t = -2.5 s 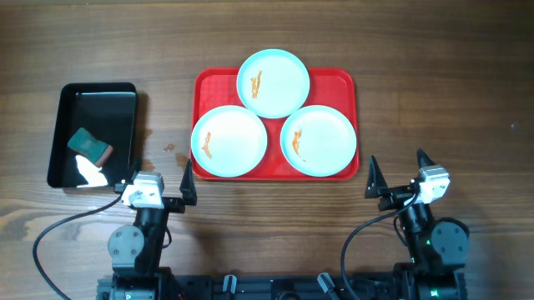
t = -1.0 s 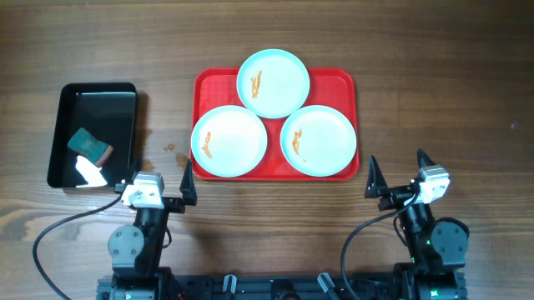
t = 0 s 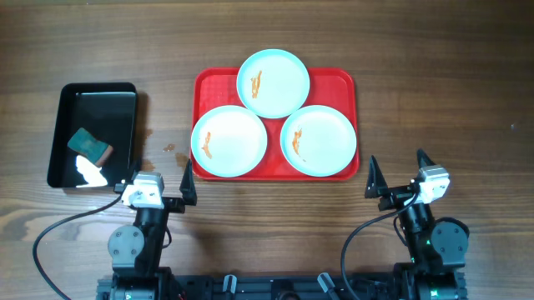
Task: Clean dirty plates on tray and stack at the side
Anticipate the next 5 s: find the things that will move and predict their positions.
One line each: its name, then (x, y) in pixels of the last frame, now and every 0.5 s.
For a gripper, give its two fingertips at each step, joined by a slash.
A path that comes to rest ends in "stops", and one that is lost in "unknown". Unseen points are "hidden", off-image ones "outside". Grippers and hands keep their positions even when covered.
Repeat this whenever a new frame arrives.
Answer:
robot's left gripper: (136, 155)/(184, 158) (136, 155)/(184, 158) (136, 155)/(184, 158) (136, 155)/(184, 158) (136, 155)/(184, 158) (136, 155)/(184, 158) (156, 154)/(199, 163) (188, 161)/(219, 177) (191, 159)/(221, 180) (167, 156)/(203, 156) (199, 152)/(227, 156)

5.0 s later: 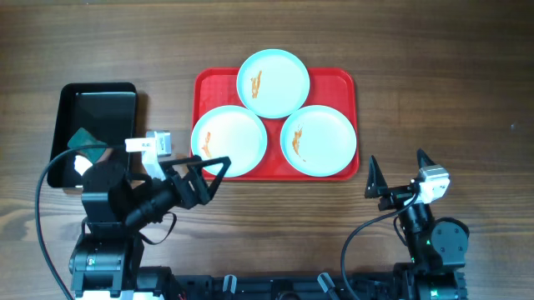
robot's left gripper: (199, 152)/(227, 156) (207, 175)/(235, 169) (169, 160)/(210, 149) (167, 160)/(209, 148) (167, 160)/(209, 148) (176, 161)/(216, 150) (169, 160)/(210, 148) (146, 144)/(186, 122) (89, 149)/(114, 114) (73, 138)/(96, 105) (74, 149)/(98, 118)

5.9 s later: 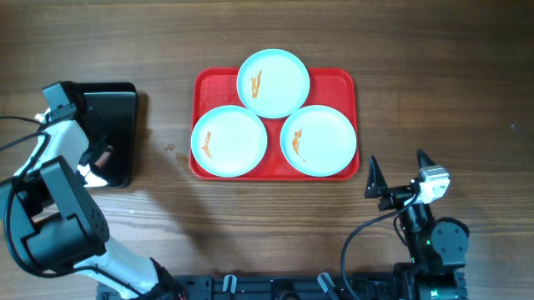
green and orange sponge: (92, 147) (100, 142) (107, 134) (110, 128) (109, 134) (108, 138) (109, 139) (108, 138) (105, 131) (108, 138) (110, 142)
robot's left gripper: (77, 146)/(97, 121) (88, 135)/(88, 134) (95, 115)/(95, 115) (97, 118)/(99, 115) (87, 141)/(108, 113) (97, 153)/(116, 127) (104, 141)/(110, 132) (107, 136)/(107, 135) (101, 127)/(102, 126) (89, 137)/(110, 108) (80, 135)/(103, 105)

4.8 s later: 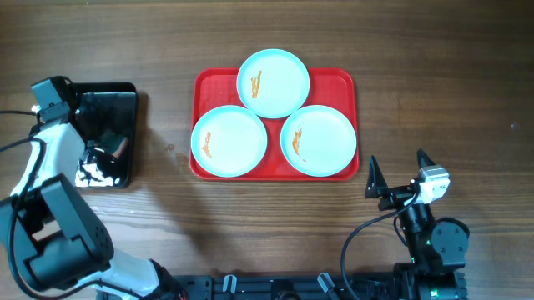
robot's left gripper: (79, 134)/(102, 104) (82, 135)/(103, 106) (88, 133)/(101, 116) (95, 127)/(95, 127) (76, 135)/(98, 106) (91, 148)/(111, 121) (99, 152)/(117, 128) (108, 138)/(108, 138) (93, 145)/(114, 117) (85, 141)/(108, 109) (91, 142)/(111, 115)

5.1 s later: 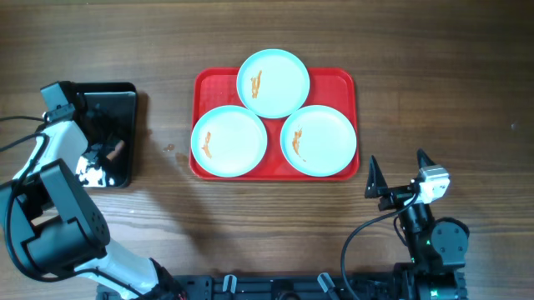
green and orange sponge: (107, 145) (109, 142) (110, 142) (113, 137) (120, 125) (128, 119) (118, 129) (117, 129) (127, 120) (119, 120) (91, 135)
robot's left gripper: (92, 139)/(109, 117) (95, 135)/(105, 122) (98, 135)/(105, 126) (109, 131)/(109, 131) (110, 116)/(110, 116) (119, 117)/(119, 117) (108, 131)/(108, 131) (119, 118)/(119, 118) (124, 116)/(124, 115) (117, 117)/(117, 117) (86, 131)/(86, 131)

